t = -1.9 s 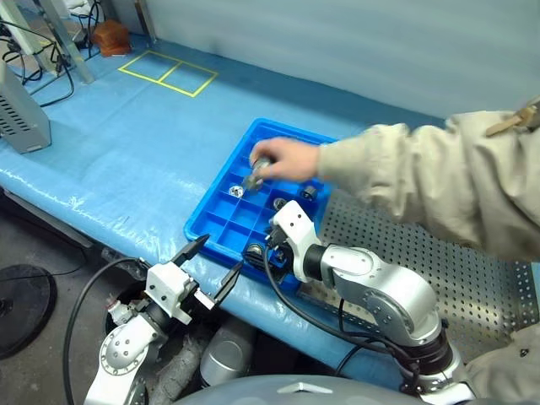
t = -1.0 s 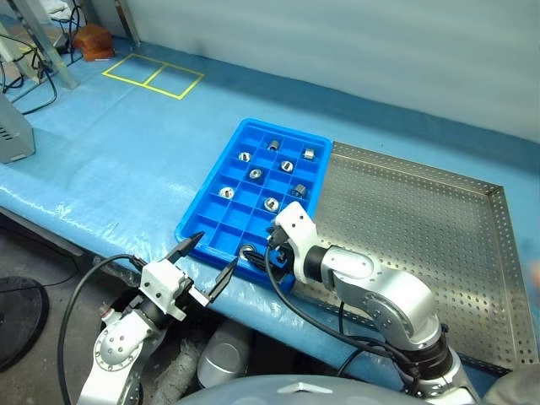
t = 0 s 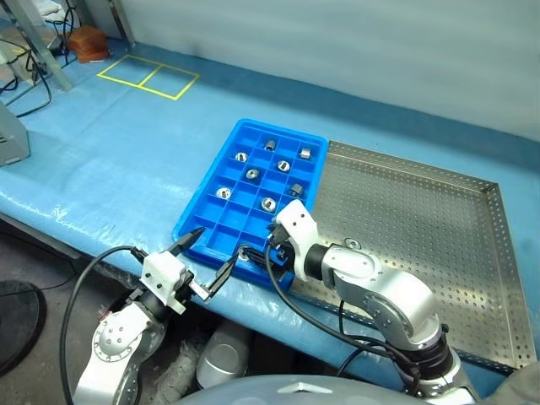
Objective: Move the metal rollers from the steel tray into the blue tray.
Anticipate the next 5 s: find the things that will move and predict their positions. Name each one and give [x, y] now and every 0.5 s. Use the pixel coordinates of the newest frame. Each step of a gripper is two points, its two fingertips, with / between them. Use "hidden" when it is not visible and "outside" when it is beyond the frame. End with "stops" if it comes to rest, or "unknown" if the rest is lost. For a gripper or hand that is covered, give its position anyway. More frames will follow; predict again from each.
metal roller: [352, 246] [351, 247] [351, 247] hidden [331, 247] [302, 233] [287, 230] [282, 227] [277, 226] [257, 185] [226, 194]
metal roller: hidden [413, 265] hidden hidden hidden [351, 233] [342, 235] [338, 234] [337, 234] hidden hidden
left gripper: [205, 227]/[239, 252] [200, 225]/[235, 249] [198, 220]/[234, 243] [188, 200]/[225, 228] [191, 161]/[227, 195] [247, 161]/[272, 194] [282, 184]/[293, 219] [286, 211]/[292, 236] [281, 215]/[284, 236] [264, 175]/[270, 192] [231, 184]/[242, 199]
right gripper: [243, 249]/[267, 227] [240, 247]/[265, 225] [240, 246]/[264, 223] [251, 231]/[275, 209] [275, 212]/[302, 190] [307, 216]/[340, 201] [320, 222]/[356, 214] [319, 222]/[357, 214] [320, 220]/[358, 213] [295, 210]/[329, 196] [271, 216]/[302, 197]

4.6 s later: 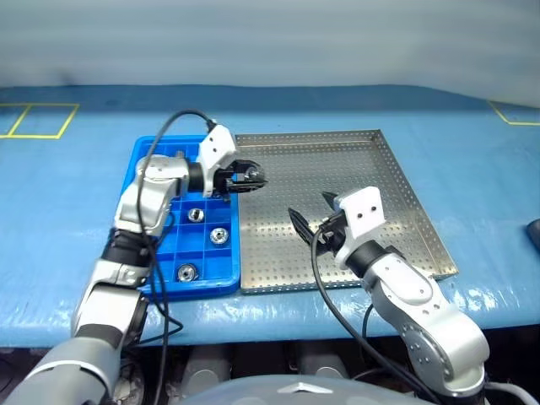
metal roller: [252, 175] [219, 199] [186, 223] [161, 241] [154, 255] hidden [124, 273] [123, 273] [123, 274] [122, 274] hidden
metal roller: hidden hidden hidden [368, 251] [364, 250] [343, 240] [333, 237] [325, 224] [318, 211] [307, 185] [256, 198]
left gripper: [260, 165]/[267, 181] [224, 189]/[235, 203] [189, 212]/[203, 225] [158, 230]/[184, 244] [197, 187]/[225, 209] [266, 181]/[285, 211] [316, 199]/[332, 232] [318, 196]/[331, 223] [319, 193]/[329, 214] [316, 174]/[324, 190] [260, 187]/[272, 200]
right gripper: [289, 208]/[322, 192] [267, 218]/[296, 198] [245, 229]/[270, 204] [227, 238]/[250, 209] [250, 230]/[275, 205] [311, 234]/[347, 221] [321, 251]/[357, 242] [319, 246]/[356, 236] [318, 241]/[354, 231] [314, 234]/[350, 223] [290, 234]/[322, 218]

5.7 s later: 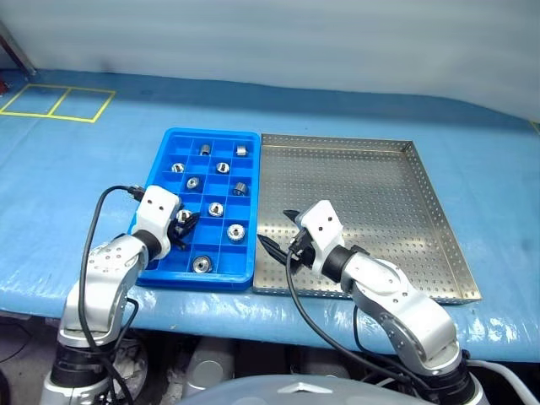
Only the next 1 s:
metal roller: [184, 217] [182, 227] [182, 230]
left gripper: [181, 205]/[200, 213] [188, 195]/[211, 209] [198, 173]/[229, 191]
right gripper: [257, 235]/[283, 211] [265, 233]/[291, 211] [281, 228]/[310, 208]

